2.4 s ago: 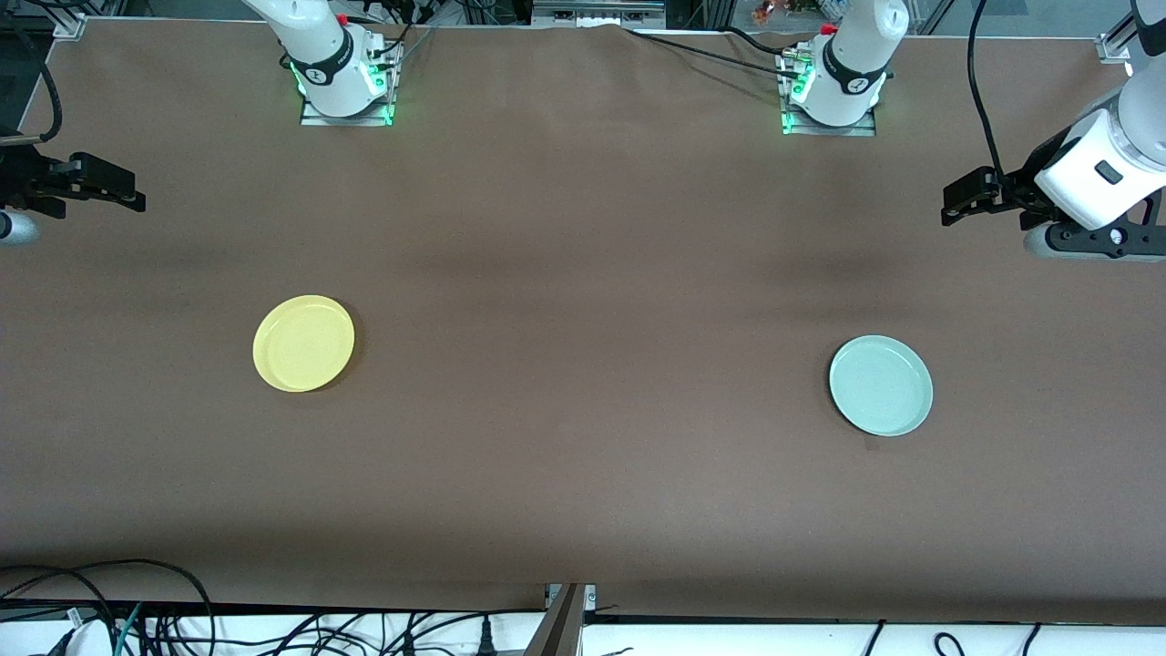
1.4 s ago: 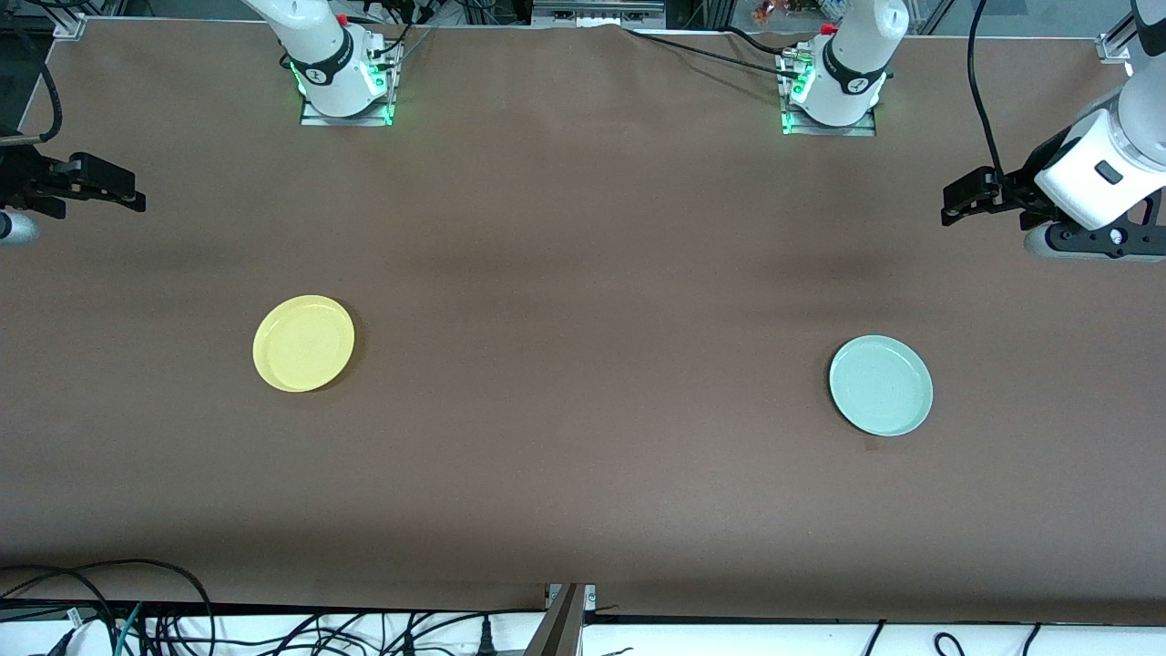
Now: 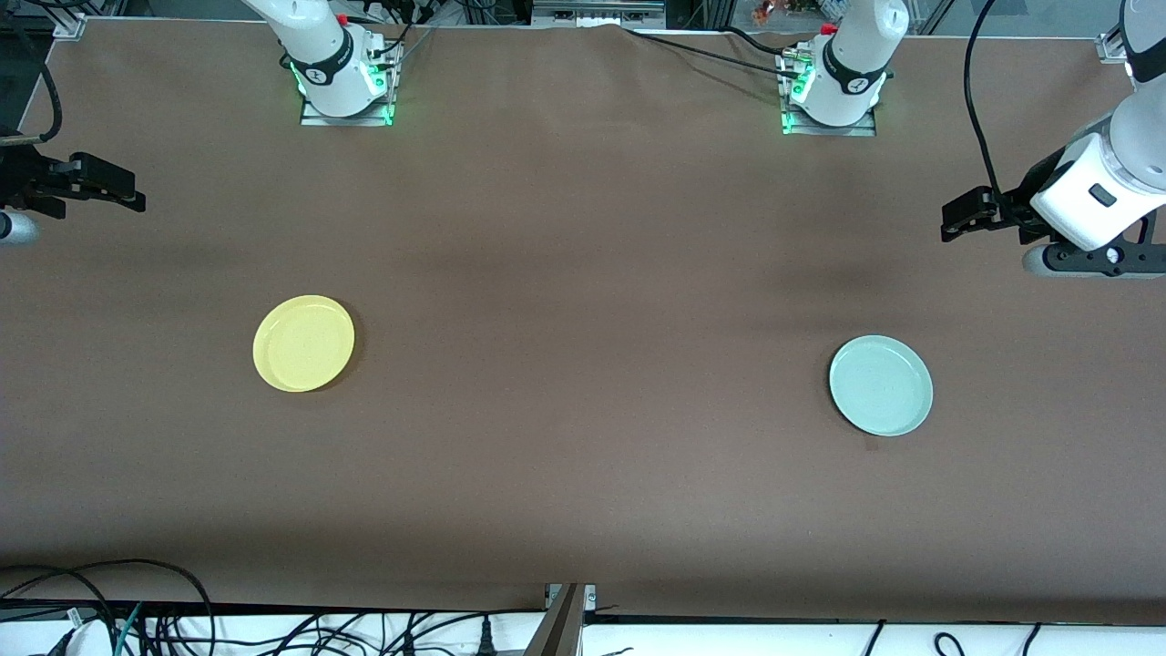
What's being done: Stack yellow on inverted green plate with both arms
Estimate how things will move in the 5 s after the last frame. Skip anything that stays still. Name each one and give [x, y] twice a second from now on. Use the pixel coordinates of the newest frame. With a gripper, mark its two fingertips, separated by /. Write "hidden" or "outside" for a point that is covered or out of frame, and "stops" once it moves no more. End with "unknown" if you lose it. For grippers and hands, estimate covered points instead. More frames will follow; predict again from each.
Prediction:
pale green plate: [880, 384] [880, 384] [880, 384] [880, 384] [880, 384] [880, 384] [880, 384] [880, 384] [875, 382] [868, 378] [816, 366]
robot's left gripper: [946, 234]/[1018, 236] [946, 238]/[1017, 236] [940, 265]/[1009, 262] [934, 285]/[999, 280] [946, 325]/[1010, 318] [918, 385]/[970, 377] [910, 388]/[957, 381] [908, 384]/[950, 379] [922, 381]/[929, 381] [921, 377]/[923, 377] [873, 372]/[875, 372]
robot's right gripper: [66, 210]/[140, 204] [66, 210]/[140, 204] [66, 210]/[140, 204] [66, 210]/[140, 205] [66, 211]/[140, 205] [67, 211]/[141, 206] [68, 214]/[141, 208] [78, 225]/[150, 221] [74, 231]/[147, 227] [78, 264]/[146, 264] [136, 313]/[193, 313]

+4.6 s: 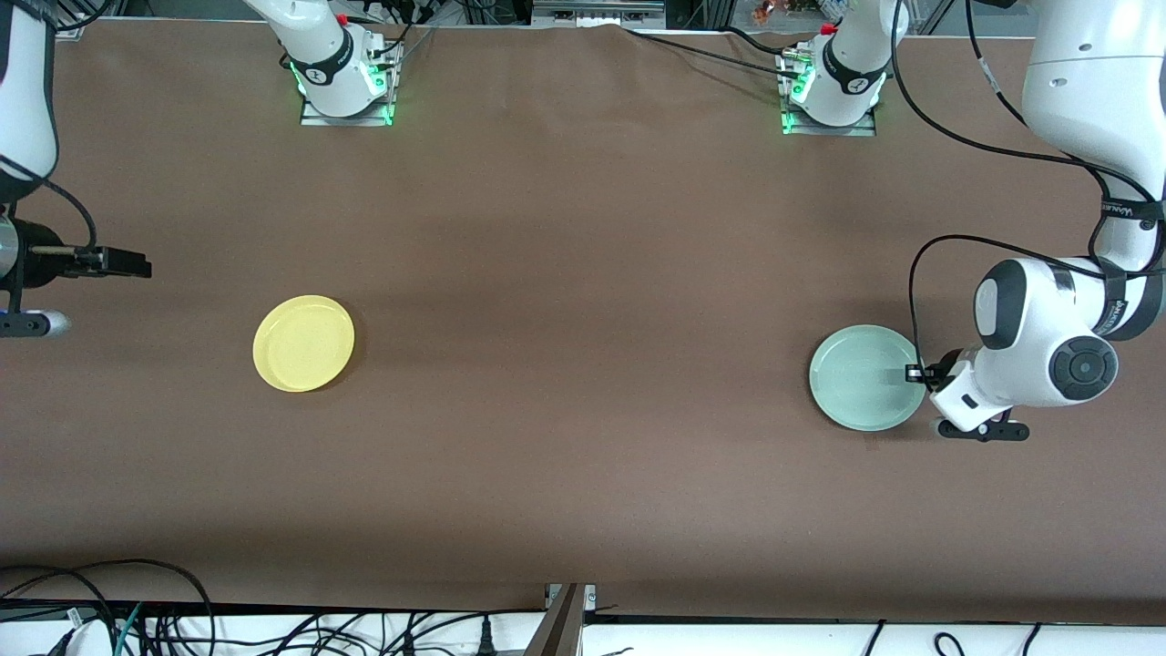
pale green plate: [867, 377] [810, 365] [753, 352] [696, 339] [675, 344] [661, 343] [652, 338] [643, 332] [632, 330] stops
robot's left gripper: [919, 376]/[921, 376] [866, 370]/[868, 370] [772, 329]/[774, 329] [726, 322]/[727, 322] [686, 325]/[687, 324] [674, 328]/[675, 327] [663, 321]/[664, 321] [646, 313]/[653, 302] [616, 293]/[630, 278] [588, 271]/[606, 257] [581, 276]/[615, 269]
robot's right gripper: [79, 269]/[146, 269] [142, 316]/[198, 316] [183, 325]/[233, 328] [217, 319]/[260, 326] [230, 322]/[268, 328] [239, 326]/[274, 326] [245, 329]/[271, 329] [260, 330]/[269, 330] [262, 334]/[263, 334] [250, 344]/[250, 344] [243, 354]/[243, 354]

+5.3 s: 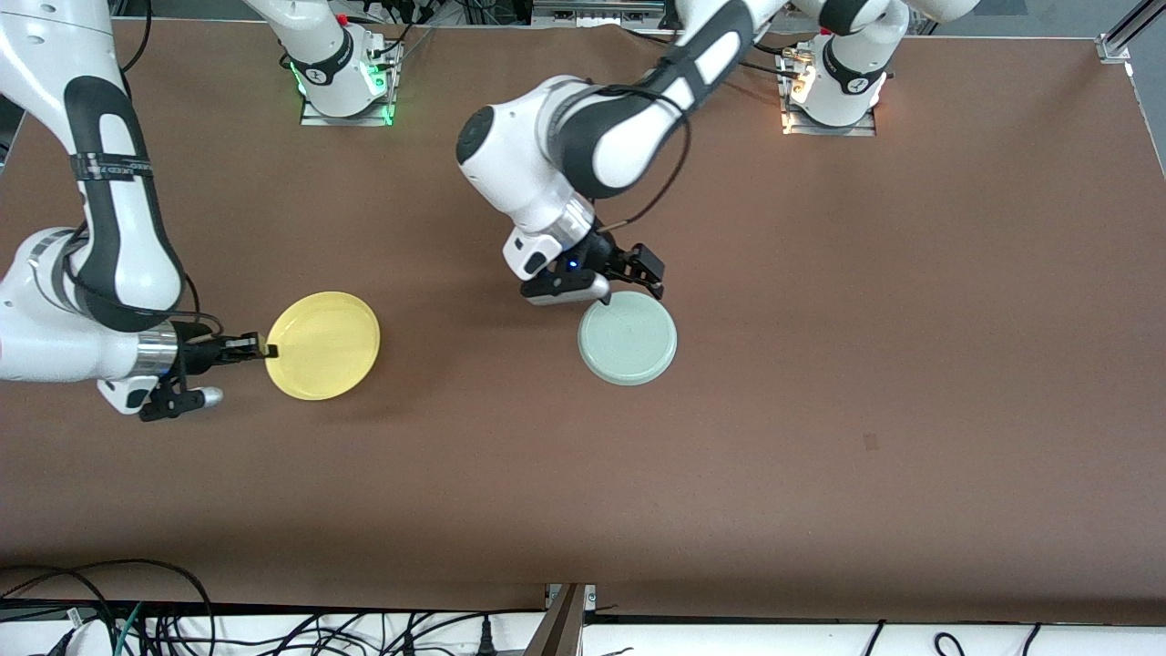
yellow plate: [323, 344] [416, 346] [541, 346] [604, 323] [625, 310] stops
robot's left gripper: [610, 298]/[657, 292] [713, 328]/[780, 323] [848, 283]/[928, 278] [958, 227]/[1043, 220] [956, 247]/[1029, 244] [991, 246]/[1065, 240] [994, 254]/[1067, 247] stops
robot's right gripper: [270, 353]/[271, 353] [365, 345]/[366, 345] [487, 337]/[487, 337] [557, 313]/[558, 313] [579, 302]/[579, 302] [582, 304]/[583, 304] [582, 308]/[583, 308] [583, 308]/[584, 308] [569, 321]/[599, 323] [482, 344]/[533, 340] [337, 355]/[392, 347]

